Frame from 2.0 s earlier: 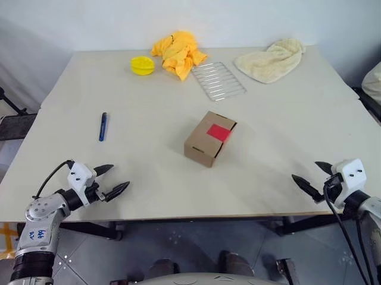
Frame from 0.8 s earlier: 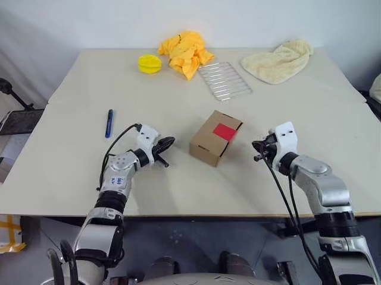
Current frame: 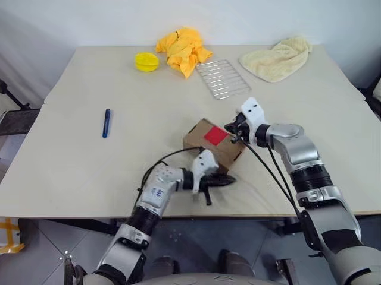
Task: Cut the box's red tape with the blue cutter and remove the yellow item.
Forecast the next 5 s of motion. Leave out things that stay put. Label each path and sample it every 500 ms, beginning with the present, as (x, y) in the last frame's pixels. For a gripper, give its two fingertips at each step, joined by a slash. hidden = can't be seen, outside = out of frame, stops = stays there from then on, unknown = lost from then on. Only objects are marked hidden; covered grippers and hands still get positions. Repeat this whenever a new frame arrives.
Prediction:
cardboard box with red tape: (214, 145) (212, 146) (214, 146) (218, 147) (231, 158) (239, 161) (244, 163) stops
left gripper: (235, 178)/(236, 180) (206, 174)/(207, 176) (166, 145)/(167, 147) (191, 135)/(192, 138) (203, 144)/(204, 147) (211, 146)/(212, 149) (209, 145)/(211, 148) (172, 131)/(181, 138) (129, 125)/(144, 129) (85, 119)/(107, 121) (93, 122)/(112, 124)
right gripper: (225, 125)/(224, 127) (273, 120)/(271, 122) (266, 152)/(265, 154) (246, 153)/(245, 155) (260, 166)/(258, 167) (268, 171)/(267, 173) (283, 166)/(280, 170) (303, 137)/(290, 147) (289, 127)/(276, 144) (276, 118)/(263, 141) (279, 120)/(265, 143)

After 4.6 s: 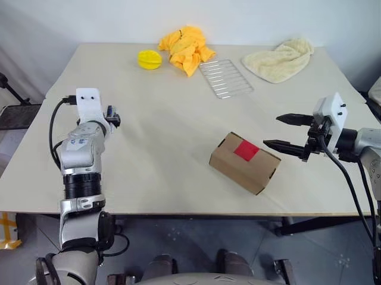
blue cutter: (109, 120) (109, 120) (109, 120) (109, 120) (109, 120) (122, 124) (135, 129) (157, 147) (172, 180) (176, 190) (176, 194)
left gripper: (90, 119)/(111, 121) (94, 123)/(112, 125) (97, 126)/(113, 128) (100, 127)/(112, 129) (105, 129)/(110, 129) (116, 133)/(121, 134) (128, 137)/(131, 139) (147, 152)/(149, 156) (159, 178)/(160, 184) (163, 186)/(162, 192) (163, 189)/(163, 195)
right gripper: (276, 118)/(263, 141) (279, 121)/(266, 144) (282, 123)/(268, 147) (283, 122)/(269, 145) (284, 121)/(270, 144) (283, 121)/(269, 145) (282, 122)/(267, 146) (270, 126)/(258, 148) (228, 157)/(225, 169) (206, 180)/(205, 183) (190, 192)/(190, 195)

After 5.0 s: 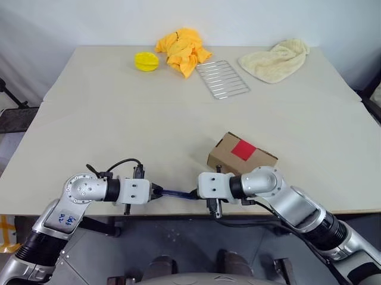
blue cutter: (176, 194) (177, 194) (177, 194) (178, 194) (178, 194) (178, 195) (178, 196) (179, 197) (179, 199) (181, 200) (184, 202)
left gripper: (163, 189)/(163, 195) (163, 189)/(163, 196) (164, 189)/(163, 196) (165, 189)/(164, 196) (165, 189)/(164, 196) (165, 190)/(164, 196) (165, 190)/(164, 196) (166, 190)/(164, 197) (166, 191)/(164, 197) (167, 193)/(166, 199) (171, 197)/(170, 203)
right gripper: (190, 192)/(190, 195) (191, 193)/(190, 197) (192, 194)/(191, 198) (194, 193)/(194, 196) (192, 193)/(192, 195) (190, 196)/(190, 199) (195, 194)/(195, 197) stops

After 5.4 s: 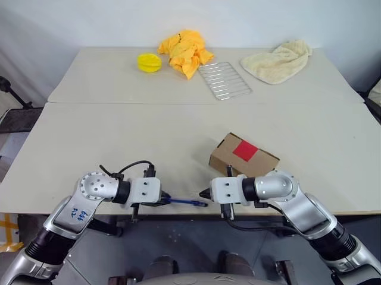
cardboard box with red tape: (243, 163) (243, 163) (243, 163) (243, 163) (243, 163) (243, 163) (242, 163) (238, 162) (233, 162) (238, 163) (238, 163)
blue cutter: (185, 202) (185, 202) (184, 203) (184, 205) (183, 210) (186, 206) (189, 199) (187, 196) (183, 192) stops
left gripper: (171, 197)/(171, 203) (173, 189)/(171, 202) (173, 193)/(171, 206) (174, 197)/(172, 209) (174, 202)/(172, 210) (176, 196)/(174, 203) (178, 187)/(176, 194) (175, 186)/(174, 193) (171, 189)/(171, 194) (175, 188)/(174, 193) (175, 189)/(176, 195)
right gripper: (199, 193)/(199, 195) (205, 189)/(205, 191) (208, 189)/(208, 191) (211, 189)/(211, 191) (214, 192)/(214, 194) (214, 191)/(214, 193) stops

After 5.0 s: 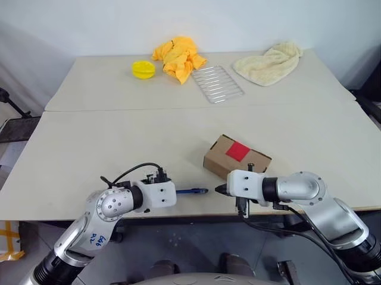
left gripper: (175, 189)/(176, 195) (172, 188)/(174, 205) (170, 188)/(173, 215) (169, 182)/(171, 207) (163, 185)/(164, 210) (171, 181)/(172, 207) (178, 179)/(175, 205) (178, 183)/(176, 200) (179, 186)/(177, 198) (180, 188)/(178, 197) (179, 189)/(178, 196)

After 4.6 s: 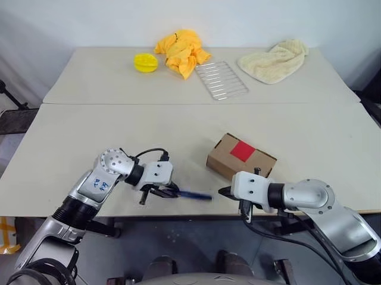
blue cutter: (189, 195) (188, 194) (187, 194) (185, 196) (184, 197) (183, 198) (180, 188) (176, 171) (172, 153) (179, 137) (193, 127)
left gripper: (180, 190)/(179, 196) (178, 189)/(177, 196) (177, 189)/(176, 196) (174, 190)/(173, 197) (173, 192)/(171, 199) (172, 193)/(171, 200) (169, 184)/(169, 191) (165, 169)/(165, 175) (160, 153)/(162, 159) (167, 138)/(169, 143) (180, 128)/(182, 133)
right gripper: (218, 190)/(218, 192) (210, 189)/(209, 192) (203, 191)/(202, 193) (201, 197)/(200, 201) (198, 196)/(198, 199) (188, 196)/(188, 199) (190, 182)/(188, 189) (203, 158)/(198, 171) (216, 135)/(209, 154) (216, 119)/(206, 138) (208, 115)/(197, 128)

